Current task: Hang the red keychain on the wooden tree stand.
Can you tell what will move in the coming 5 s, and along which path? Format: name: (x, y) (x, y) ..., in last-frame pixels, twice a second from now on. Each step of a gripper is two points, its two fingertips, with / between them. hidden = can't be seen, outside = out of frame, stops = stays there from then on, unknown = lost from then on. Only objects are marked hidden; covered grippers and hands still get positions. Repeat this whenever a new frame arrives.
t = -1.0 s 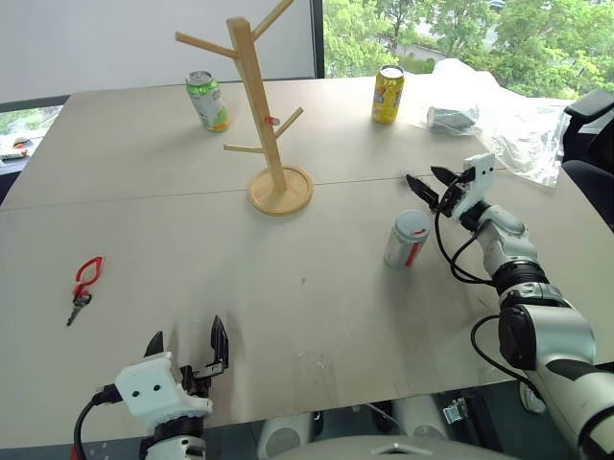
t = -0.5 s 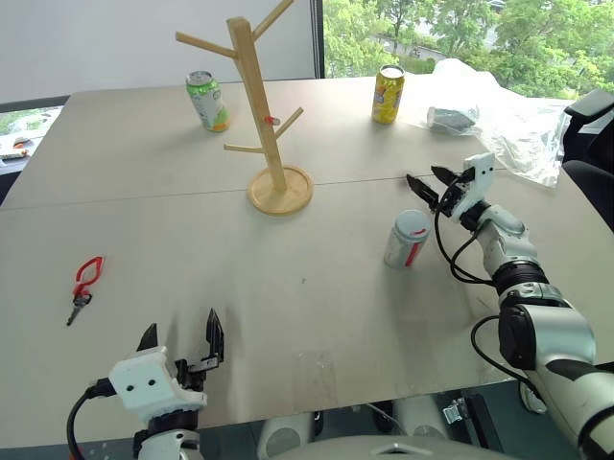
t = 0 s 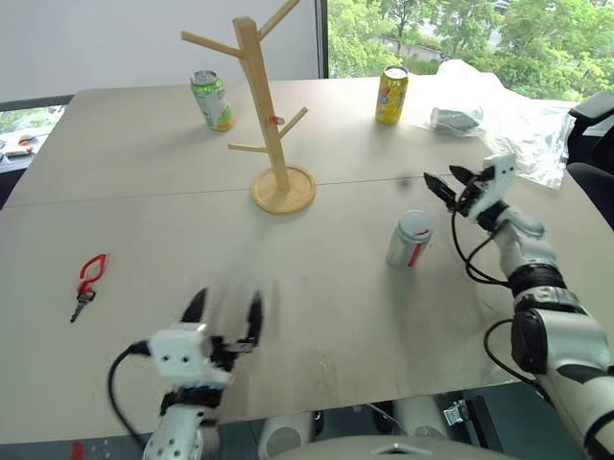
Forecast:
silver can with red stripe: (407, 239) (407, 239) (405, 238) (400, 242) (400, 243) (500, 173) (567, 193) stops
left gripper: (206, 287)/(258, 291) (296, 282)/(332, 325) (304, 265)/(334, 306) (306, 269)/(335, 310) (305, 264)/(336, 305) (306, 252)/(339, 291) (307, 252)/(338, 290) (270, 242)/(306, 268) (224, 229)/(267, 241) (178, 217)/(228, 214) (95, 264)/(150, 262)
right gripper: (423, 172)/(449, 166) (444, 217)/(468, 204) (412, 251)/(433, 226) (392, 257)/(413, 232) (375, 250)/(398, 234) (475, 169)/(502, 167) (548, 188)/(576, 181) (499, 196)/(527, 182) (440, 205)/(464, 181) (381, 215)/(401, 180) (352, 245)/(366, 205)

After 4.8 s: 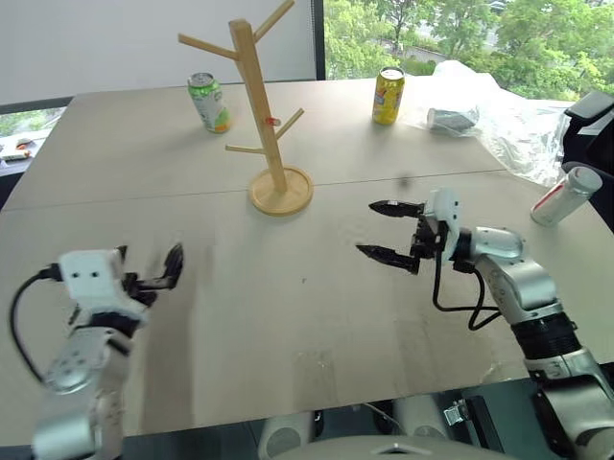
red keychain: (85, 288) (85, 288) (85, 288) (88, 287) (94, 281) (189, 209) (284, 137) (287, 134) (290, 132) (285, 137) (278, 143)
left gripper: (126, 245)/(180, 242) (50, 292)/(106, 290) (46, 283)/(100, 281) (97, 281)/(103, 282) (101, 277)/(106, 278) (191, 211)/(198, 213) (282, 146)/(290, 148) (284, 141)/(292, 143) (288, 137)/(296, 138) (277, 138)/(304, 143) (261, 148)/(311, 157)
right gripper: (355, 245)/(368, 205) (348, 244)/(362, 205) (352, 237)/(368, 200) (357, 234)/(375, 198) (361, 220)/(381, 187) (375, 188)/(392, 150) (389, 156)/(403, 113) (389, 159)/(404, 115) (389, 161)/(404, 117) (390, 163)/(406, 120) (386, 157)/(409, 119)

